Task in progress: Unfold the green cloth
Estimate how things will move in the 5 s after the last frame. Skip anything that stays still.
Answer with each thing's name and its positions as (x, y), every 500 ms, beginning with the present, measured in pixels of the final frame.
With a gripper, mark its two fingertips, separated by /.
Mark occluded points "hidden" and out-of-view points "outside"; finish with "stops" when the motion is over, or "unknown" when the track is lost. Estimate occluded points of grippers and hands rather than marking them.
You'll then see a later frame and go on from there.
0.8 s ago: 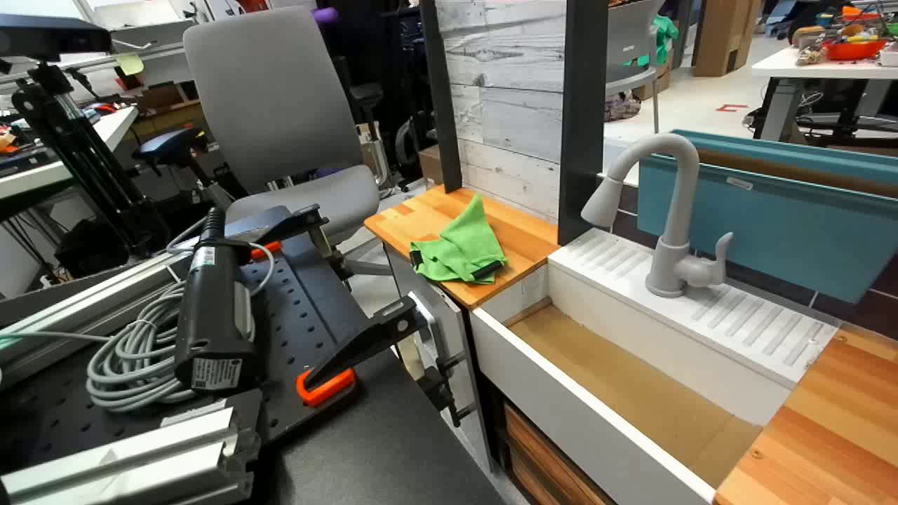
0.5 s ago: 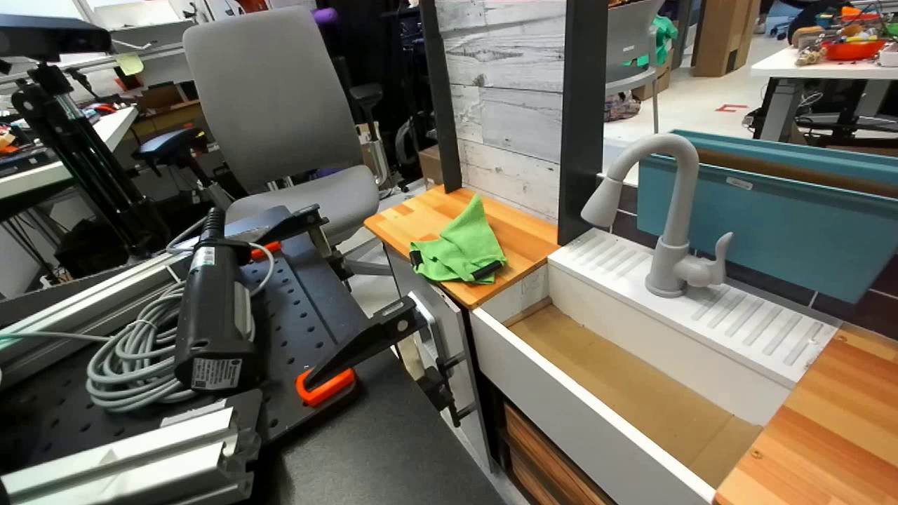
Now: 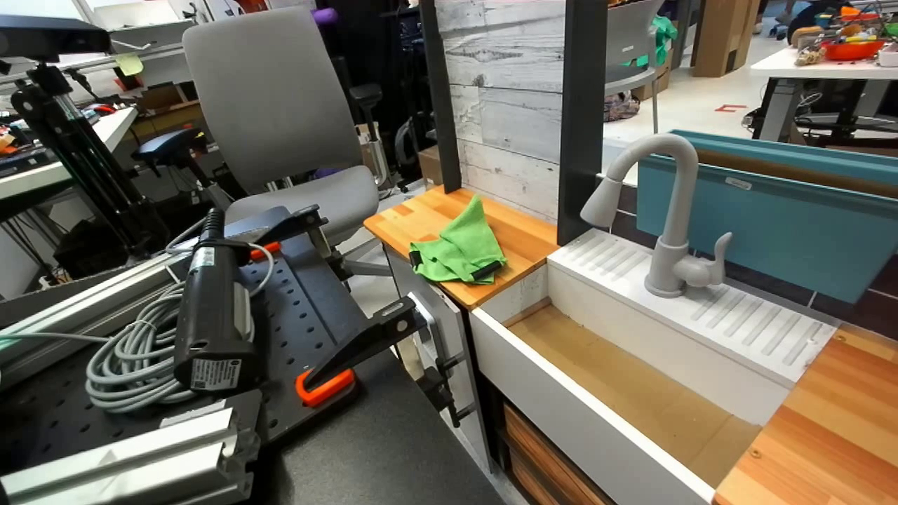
gripper: outside (445, 36)/(389, 35) (456, 47)/(400, 45) (478, 108)/(425, 103) (491, 213)/(445, 196) (511, 255)/(469, 235) (513, 270)/(474, 251) (513, 275)/(489, 263) (506, 269)/(504, 268) (503, 266)/(502, 265) (466, 211)/(465, 211)

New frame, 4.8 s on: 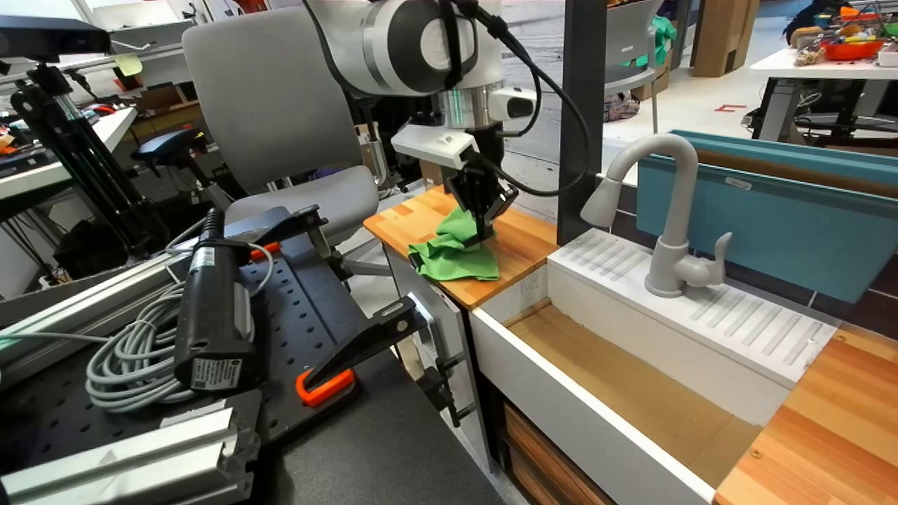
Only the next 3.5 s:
green cloth: (455, 250) (440, 244) (426, 238) (427, 241) (430, 246) stops
gripper: (487, 236)/(486, 236) (430, 188)/(429, 188) (393, 179)/(392, 179) (393, 199)/(392, 199) (398, 221)/(395, 220) (408, 224)/(386, 218) (406, 194)/(371, 188) (399, 183)/(362, 177)

